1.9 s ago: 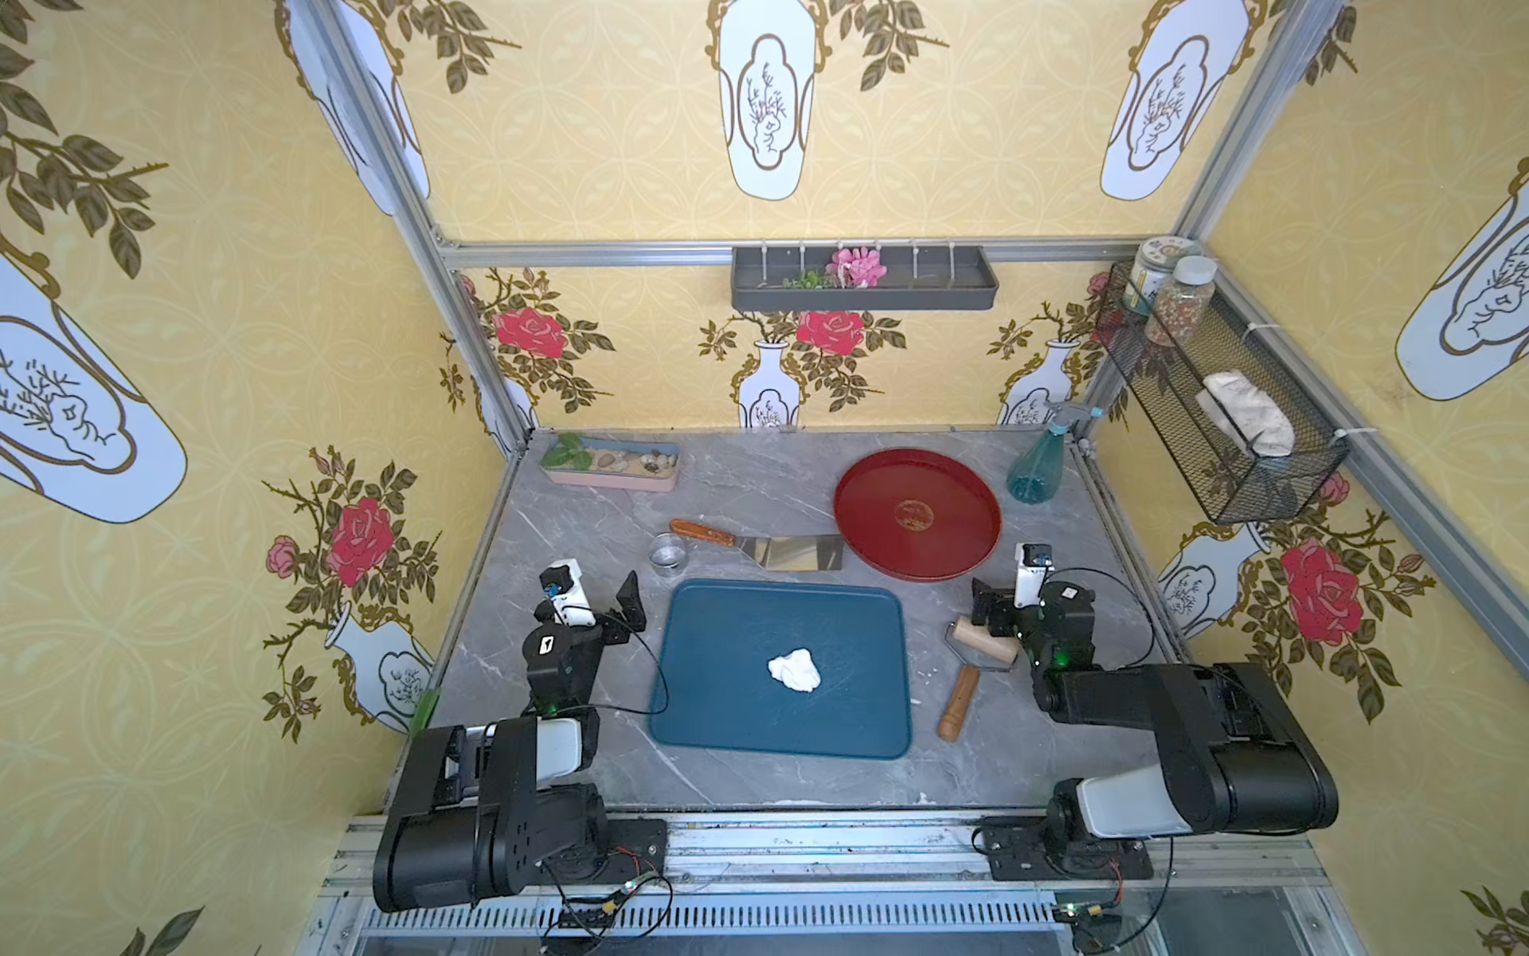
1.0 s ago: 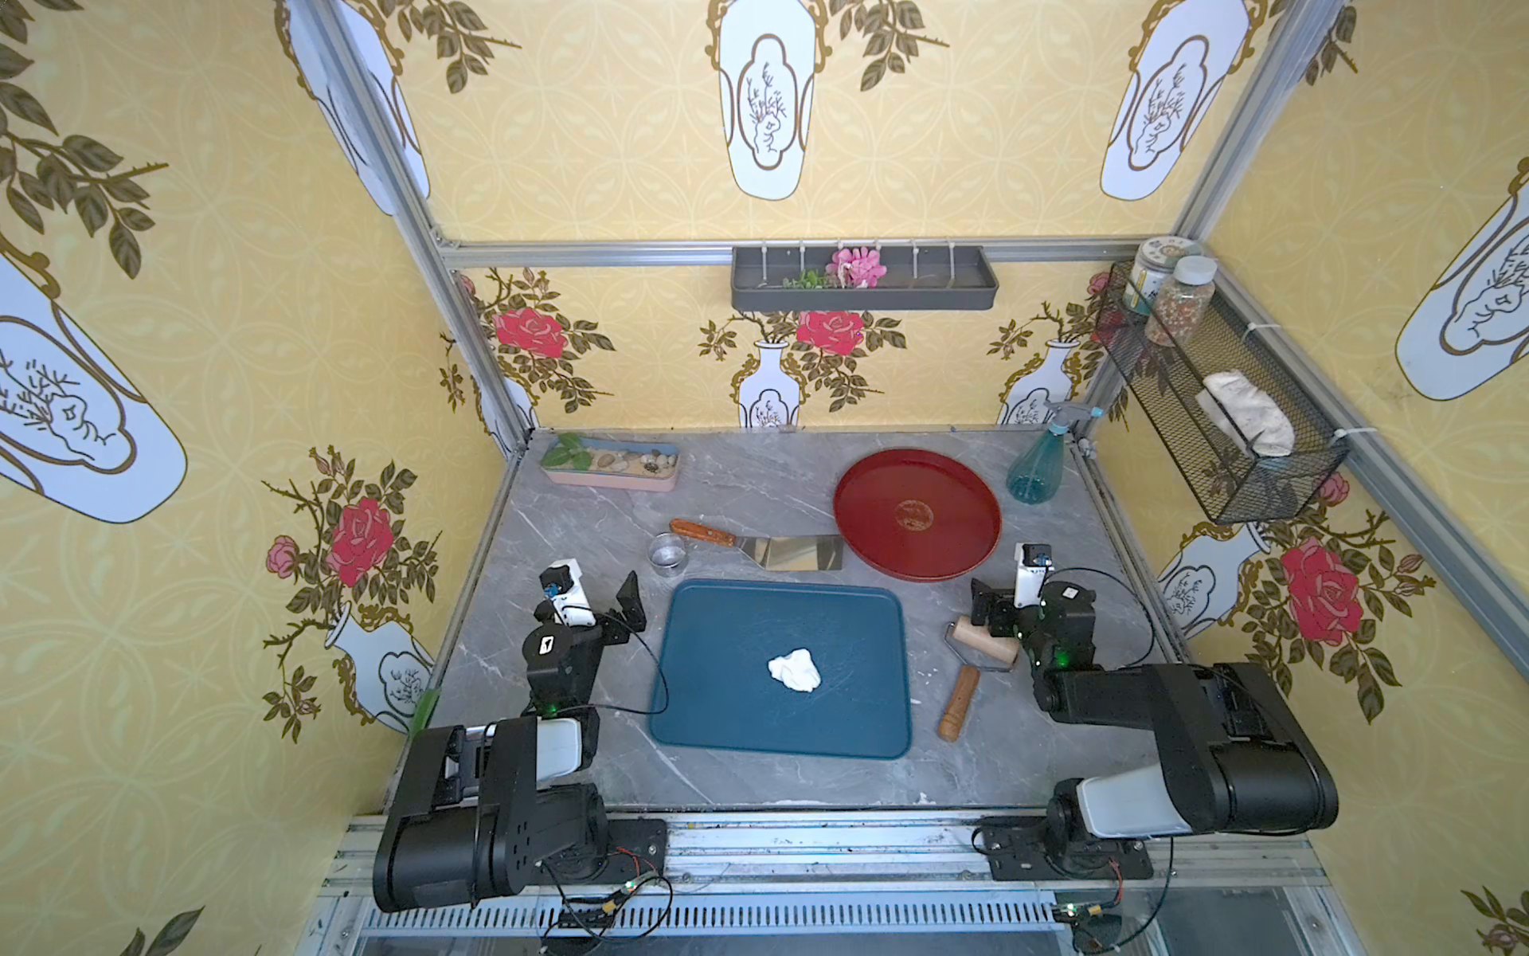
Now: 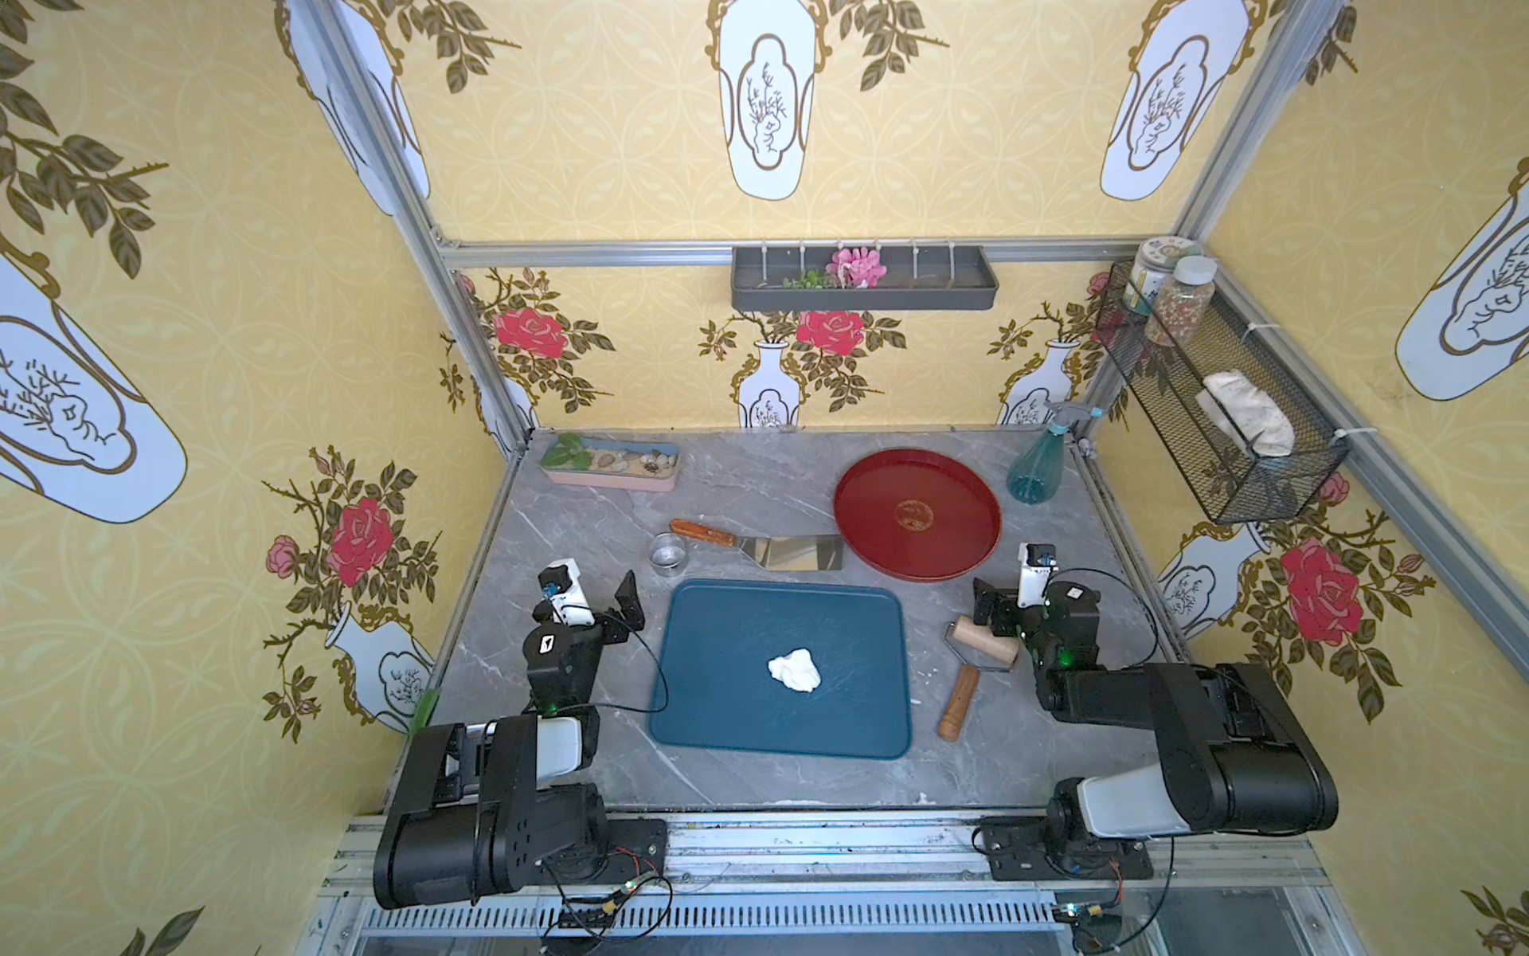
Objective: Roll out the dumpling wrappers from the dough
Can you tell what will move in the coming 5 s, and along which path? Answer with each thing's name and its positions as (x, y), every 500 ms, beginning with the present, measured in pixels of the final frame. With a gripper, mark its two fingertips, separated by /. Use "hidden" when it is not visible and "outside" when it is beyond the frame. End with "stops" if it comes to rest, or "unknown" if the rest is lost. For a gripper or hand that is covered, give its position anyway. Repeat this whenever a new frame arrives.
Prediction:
wooden dough roller: (975, 669) (975, 669) (975, 669) (975, 669) (975, 669) (975, 669) (975, 669) (970, 669) (934, 648) (843, 652) (832, 655)
robot's left gripper: (573, 581)/(630, 574) (551, 559)/(615, 550) (568, 564)/(614, 540) (692, 576)/(736, 568) (726, 591)/(768, 599) (735, 591)/(774, 604) (737, 594)/(776, 608) (743, 595)/(782, 612) (751, 595)/(787, 616) (762, 596)/(795, 624) (767, 589)/(800, 615)
robot's right gripper: (976, 581)/(1032, 581) (1016, 531)/(1075, 545) (963, 543)/(1014, 558) (925, 626)/(988, 634) (947, 680)/(1005, 696) (944, 692)/(981, 703) (950, 694)/(973, 701) (955, 689)/(971, 693) (927, 672)/(943, 671) (845, 680)/(857, 666) (839, 676)/(850, 660)

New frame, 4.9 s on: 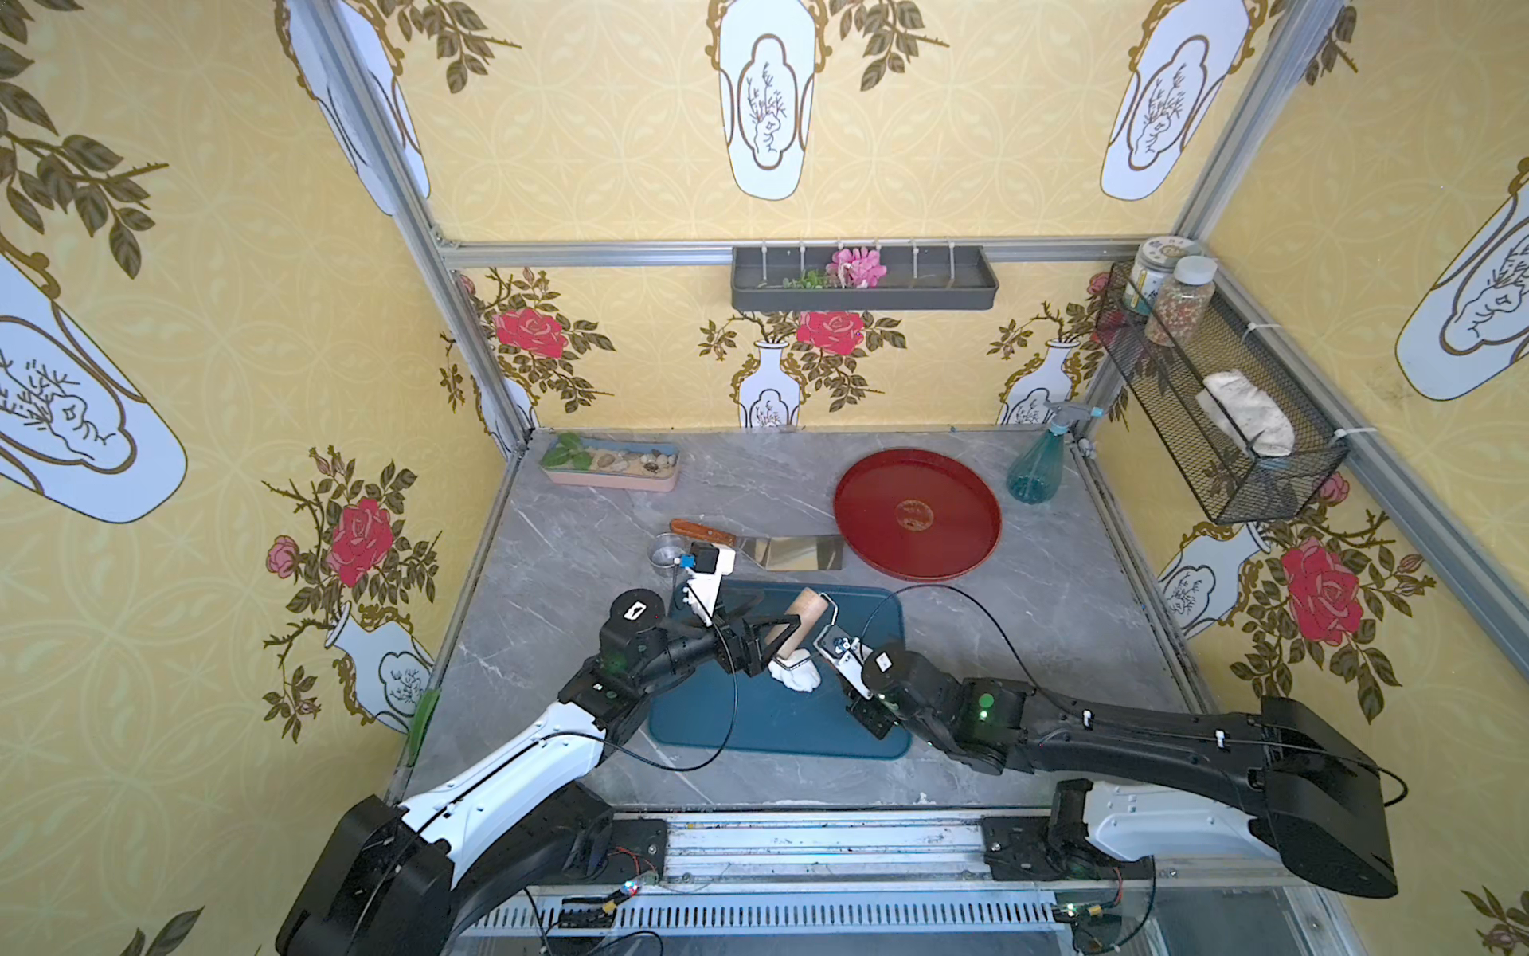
wooden dough roller: (834, 652) (825, 665) (817, 678) (810, 687) (809, 684) (809, 684) (816, 686) stops
robot's left gripper: (766, 593)/(799, 620) (774, 585)/(808, 598) (787, 608)/(810, 613) (791, 625)/(809, 630) (790, 630)/(805, 633) (794, 634)/(806, 637) (802, 638)/(806, 639) stops

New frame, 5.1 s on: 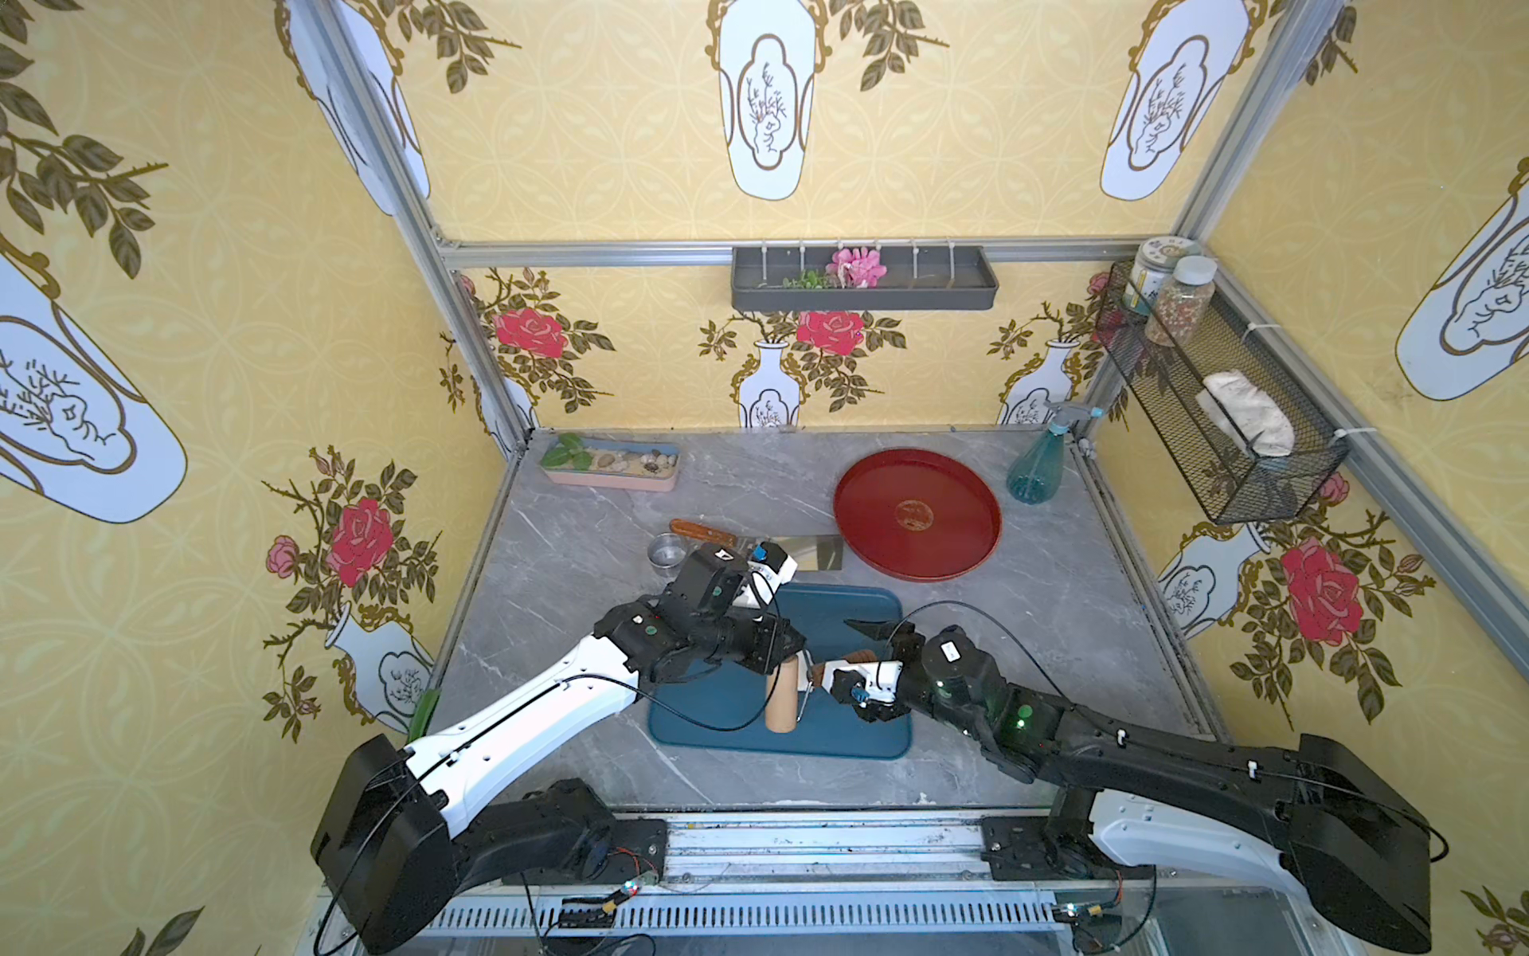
wooden dough roller: (817, 679) (812, 645) (819, 621) (825, 624) (831, 636) (833, 641) (832, 641) (833, 647) (835, 657) (838, 666) (837, 670)
robot's left gripper: (803, 641)/(805, 642) (797, 612)/(799, 613) (794, 590)/(795, 591) (791, 602)/(791, 603) (792, 611)/(792, 613) (787, 608)/(788, 610) (785, 608)/(786, 609) (790, 612)/(790, 613) (795, 623)/(795, 625) stops
robot's right gripper: (836, 675)/(847, 622) (850, 633)/(898, 578) (875, 621)/(922, 601) (895, 583)/(914, 584) (896, 581)/(900, 570) (921, 585)/(938, 570) (936, 586)/(953, 566) (924, 604)/(931, 567) (890, 639)/(888, 597) (877, 657)/(876, 623) (868, 653)/(867, 630)

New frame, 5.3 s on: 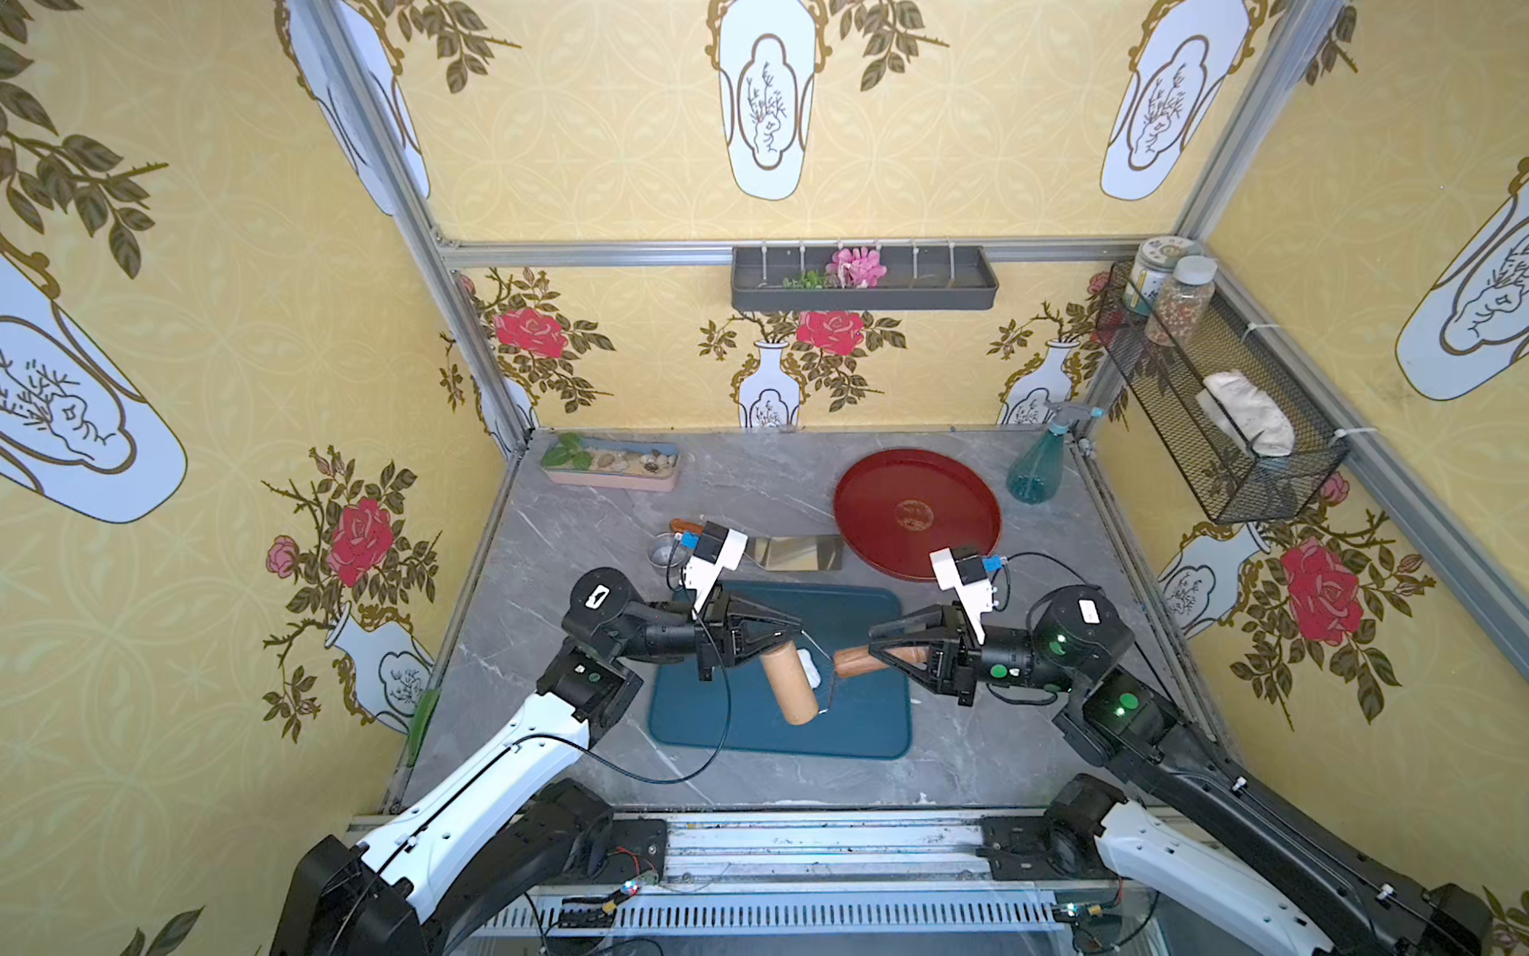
wooden dough roller: (836, 672) (836, 662) (836, 656) (848, 648) (866, 641) (887, 639) (892, 636) (895, 635) (899, 634) (900, 643) (902, 651)
blue rectangular tray: (781, 667) (781, 667) (781, 667) (781, 667) (781, 667) (781, 667) (781, 667) (781, 667) (784, 667) (805, 668) (826, 669)
white dough: (796, 669) (796, 669) (796, 669) (796, 669) (796, 669) (796, 669) (796, 669) (796, 669) (798, 669) (819, 669) (839, 669)
robot's left gripper: (803, 627)/(803, 629) (801, 624)/(801, 626) (800, 618)/(800, 621) (794, 589)/(799, 622) (714, 579)/(754, 575) (663, 637)/(713, 610) (666, 662)/(713, 632) (654, 667)/(702, 634) (647, 683)/(696, 649) (678, 689)/(724, 661) (714, 699)/(763, 672)
robot's right gripper: (867, 649)/(866, 635) (866, 641)/(865, 617) (866, 614)/(865, 602) (860, 615)/(861, 605) (889, 597)/(900, 595) (907, 592)/(921, 593) (920, 590)/(933, 590) (920, 591)/(932, 592) (928, 590)/(941, 591) stops

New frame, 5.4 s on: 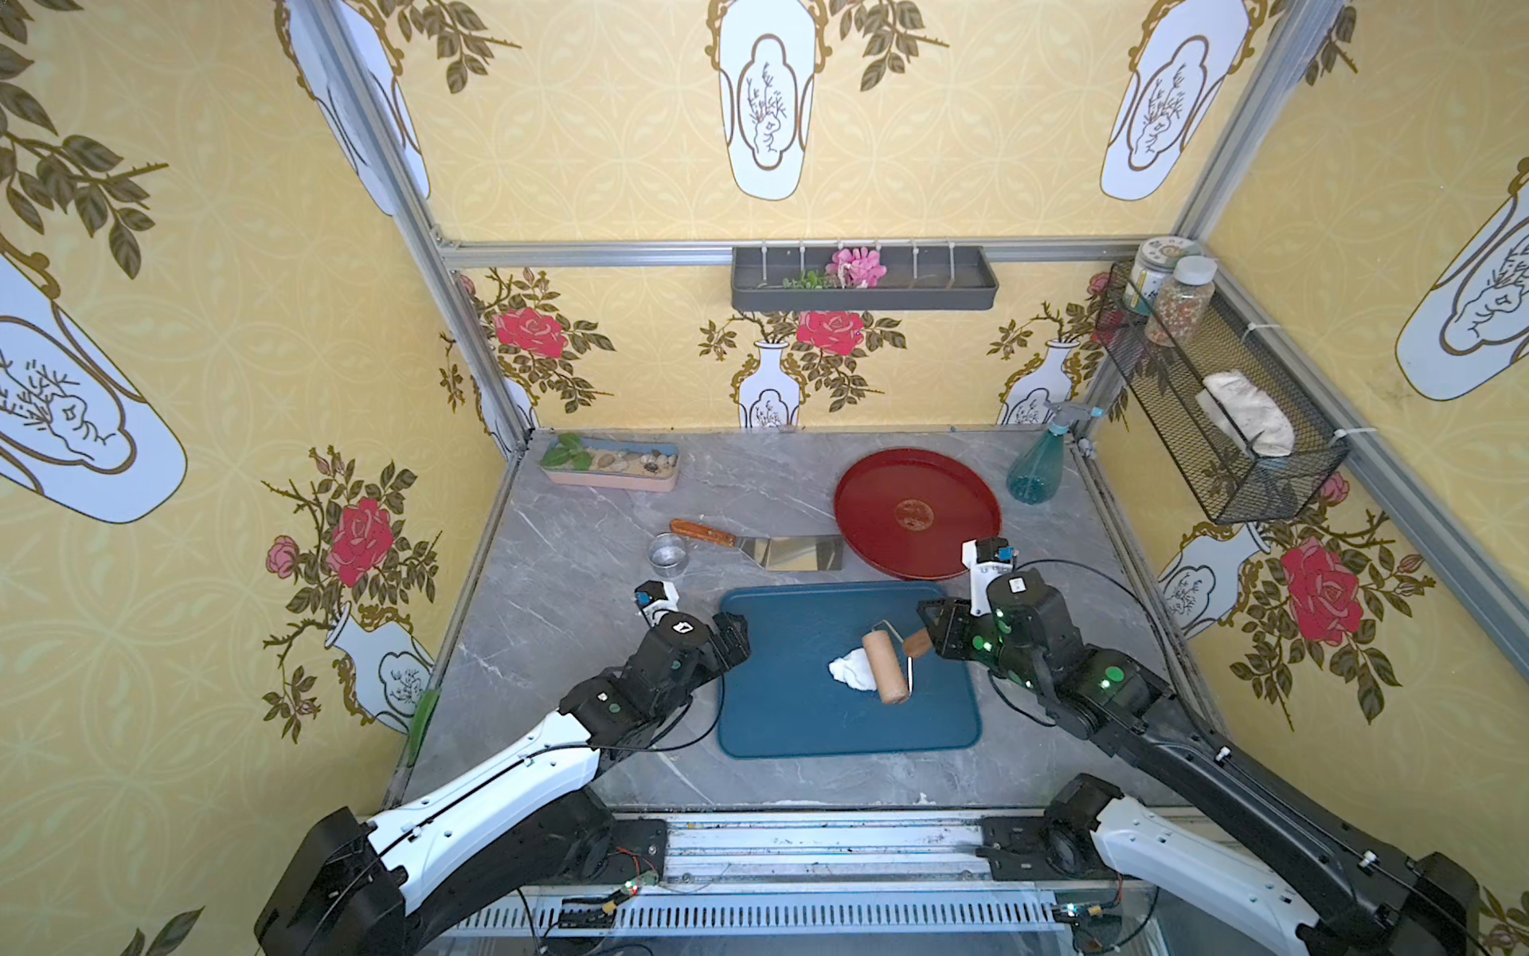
wooden dough roller: (903, 657) (891, 657) (879, 650) (883, 653) (881, 658) (872, 660) stops
robot's left gripper: (695, 645)/(744, 620) (701, 610)/(755, 602) (708, 608)/(762, 604) (707, 607)/(762, 602) (707, 608)/(762, 603) (707, 608)/(762, 603) (706, 612)/(761, 607) (701, 650)/(747, 640) (714, 664)/(739, 658) (721, 668)/(726, 666) (722, 667)/(724, 666)
robot's right gripper: (917, 606)/(933, 607) (900, 609)/(917, 610) (892, 602)/(909, 605) (906, 612)/(923, 616) (896, 615)/(912, 619) (890, 614)/(906, 619) (905, 613)/(921, 619) (892, 613)/(908, 617) (900, 614)/(916, 619) (891, 615)/(906, 619) (888, 612)/(903, 617)

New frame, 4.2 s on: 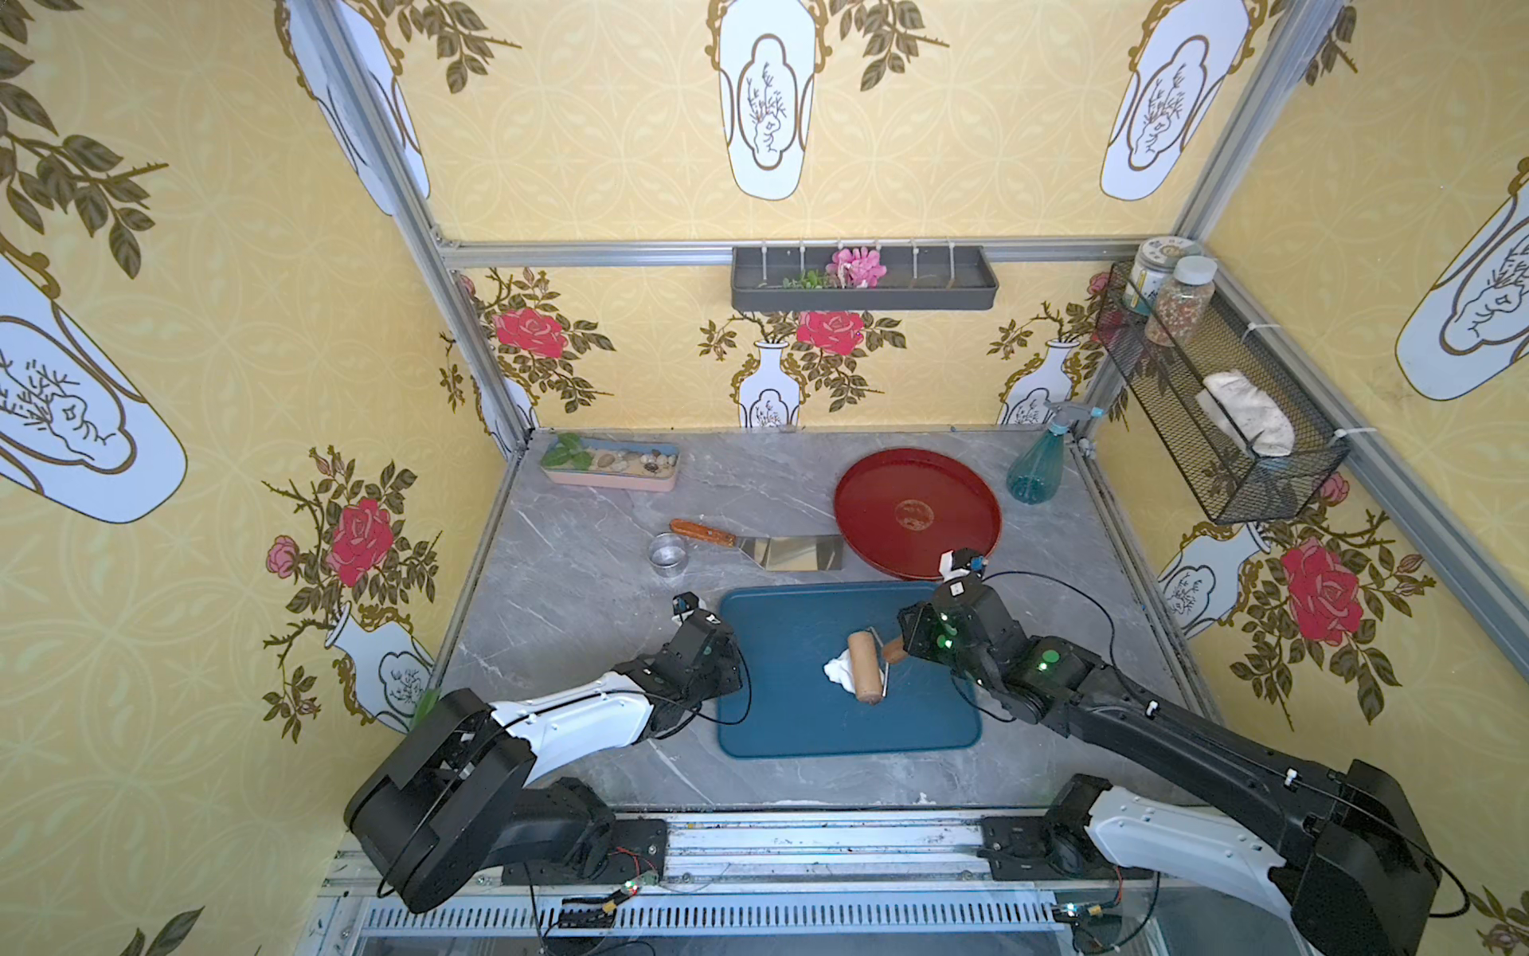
wooden dough roller: (879, 657) (872, 657) (878, 658) (879, 661) (868, 662) (864, 663) (860, 665) (849, 667) (847, 667) (866, 666) (885, 665)
robot's right gripper: (900, 615)/(916, 619) (887, 614)/(903, 618) (904, 614)/(919, 619) (898, 618)/(914, 623) (881, 612)/(896, 616) (869, 617)/(885, 619) (872, 620)/(889, 622) (855, 621)/(872, 622) (853, 618)/(870, 619) (901, 617)/(917, 622) (921, 622)/(936, 628)

